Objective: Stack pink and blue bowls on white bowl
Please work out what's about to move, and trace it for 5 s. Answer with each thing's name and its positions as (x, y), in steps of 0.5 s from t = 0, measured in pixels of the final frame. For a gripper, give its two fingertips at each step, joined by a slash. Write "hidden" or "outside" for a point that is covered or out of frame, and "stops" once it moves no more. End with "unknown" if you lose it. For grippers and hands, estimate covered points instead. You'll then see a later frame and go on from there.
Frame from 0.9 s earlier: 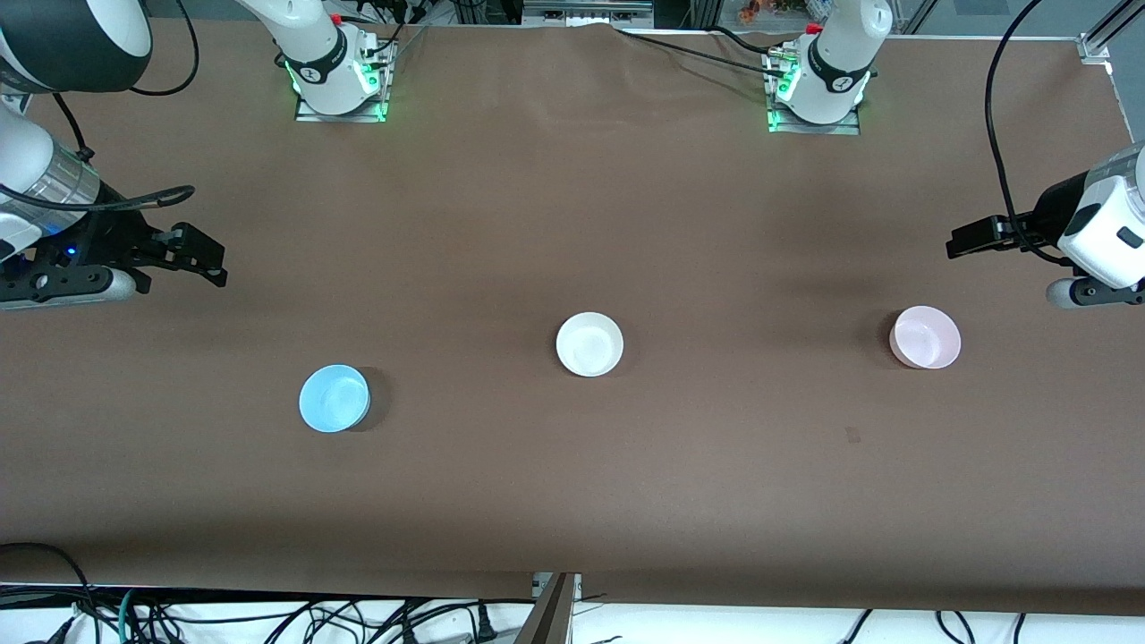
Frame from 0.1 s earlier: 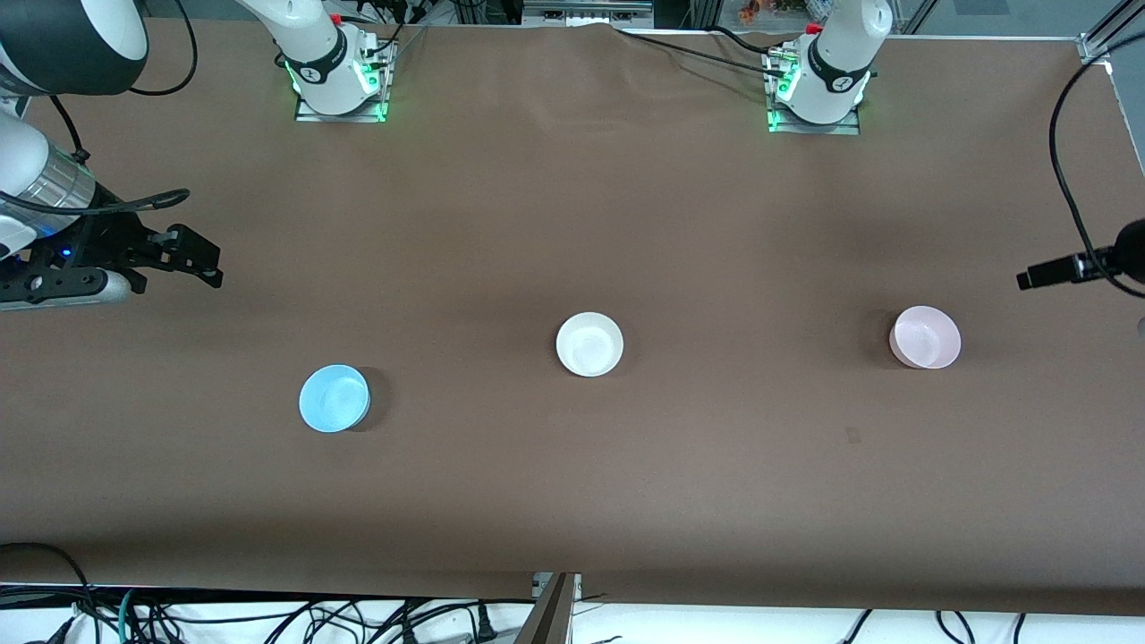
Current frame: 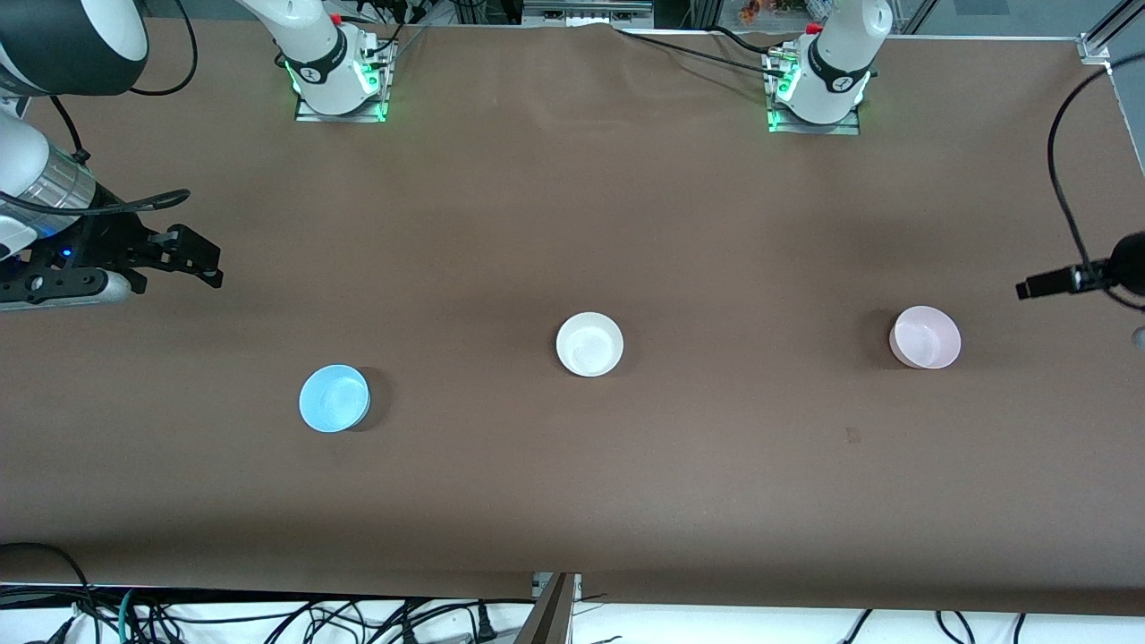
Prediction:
pink bowl: (925, 336) (925, 336) (925, 336) (925, 336) (925, 336) (914, 349) (836, 369) (703, 371) (624, 358) (598, 351) (590, 343)
blue bowl: (335, 397) (335, 397) (335, 397) (335, 397) (335, 397) (335, 397) (338, 401) (340, 402) (368, 393) (411, 385) (416, 385)
robot's left gripper: (1019, 294)/(1079, 283) (988, 370)/(1035, 363) (953, 357)/(994, 354) (944, 341)/(973, 339) (942, 339)/(962, 338) (951, 338)/(953, 338) (872, 369)/(873, 369) (725, 374)/(726, 374) (641, 351)/(643, 351) (627, 347)/(628, 347) (615, 338)/(616, 338)
robot's right gripper: (146, 288)/(216, 283) (149, 292)/(218, 287) (188, 314)/(250, 310) (237, 367)/(292, 364) (278, 399)/(325, 397) (295, 401)/(326, 399) (311, 404)/(317, 403) (302, 405)/(303, 405) (335, 391)/(337, 391) (382, 378)/(383, 379) (384, 378)/(385, 378)

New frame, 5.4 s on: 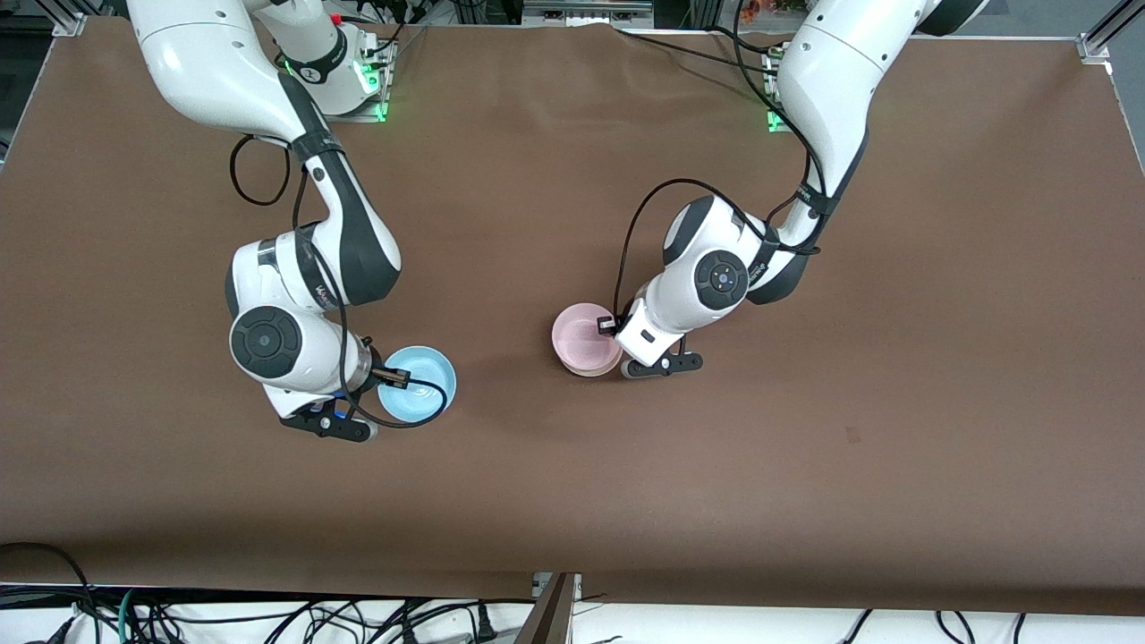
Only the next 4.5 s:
blue bowl: (417, 385) (426, 381) (440, 381) (511, 370) (550, 357) (581, 344) (590, 338) stops
robot's left gripper: (614, 332)/(615, 332) (616, 331)/(618, 331) (609, 335)/(631, 332) (714, 344)/(766, 331) (899, 273)/(966, 267) (943, 258)/(1014, 252) (940, 261)/(1010, 254) (936, 274)/(1007, 268) stops
robot's right gripper: (385, 377)/(386, 378) (394, 375)/(395, 375) (407, 372)/(409, 373) (478, 358)/(479, 359) (573, 327)/(574, 328) (569, 324)/(570, 324) (564, 318)/(565, 319) (565, 317)/(566, 318) (569, 322)/(570, 323) (562, 318)/(581, 333)

